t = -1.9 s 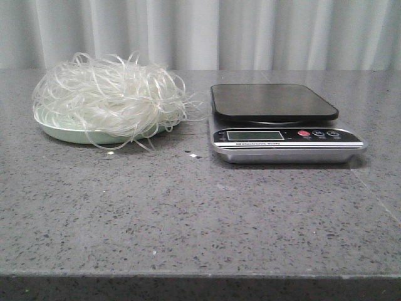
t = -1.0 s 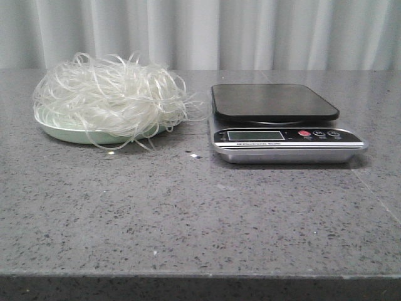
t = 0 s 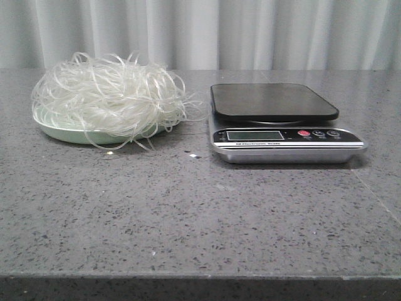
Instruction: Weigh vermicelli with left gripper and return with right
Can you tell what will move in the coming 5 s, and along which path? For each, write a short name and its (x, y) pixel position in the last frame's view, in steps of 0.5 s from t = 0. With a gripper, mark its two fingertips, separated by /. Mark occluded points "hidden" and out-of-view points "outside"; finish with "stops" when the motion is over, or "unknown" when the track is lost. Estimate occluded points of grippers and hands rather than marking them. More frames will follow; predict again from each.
white vermicelli bundle: (112, 98) (112, 98) (112, 98) (112, 98) (112, 100) (113, 99) (114, 97) (113, 52) (136, 12) (207, 6) (257, 25)
left gripper: outside outside outside (43, 18)/(94, 19) (64, 73)/(110, 78) (80, 93)/(111, 97) (91, 98)/(106, 99) outside outside outside outside

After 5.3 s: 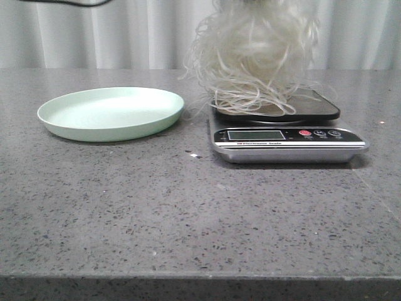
white vermicelli bundle: (254, 56) (259, 72) stops
left gripper: (252, 14)/(264, 13) (266, 48)/(280, 47) (240, 36)/(281, 33) outside outside outside outside outside outside outside outside

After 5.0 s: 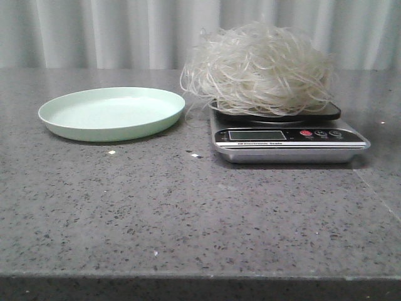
white vermicelli bundle: (259, 70) (258, 75) (257, 79) (252, 68) (240, 40) (228, 12) (176, 5) (121, 25) (116, 66) (109, 87) (106, 88)
right gripper: outside (245, 63)/(271, 48) (246, 90)/(264, 80) (252, 87)/(261, 84) outside outside outside outside (103, 23)/(114, 22) (90, 58)/(103, 58) (79, 46)/(112, 43)

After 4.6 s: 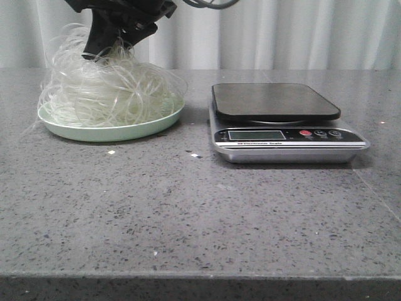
white vermicelli bundle: (109, 87) (105, 88) (104, 90) stops
right gripper: (90, 58)/(103, 57) (77, 44)/(113, 40) outside outside outside outside outside outside outside outside outside

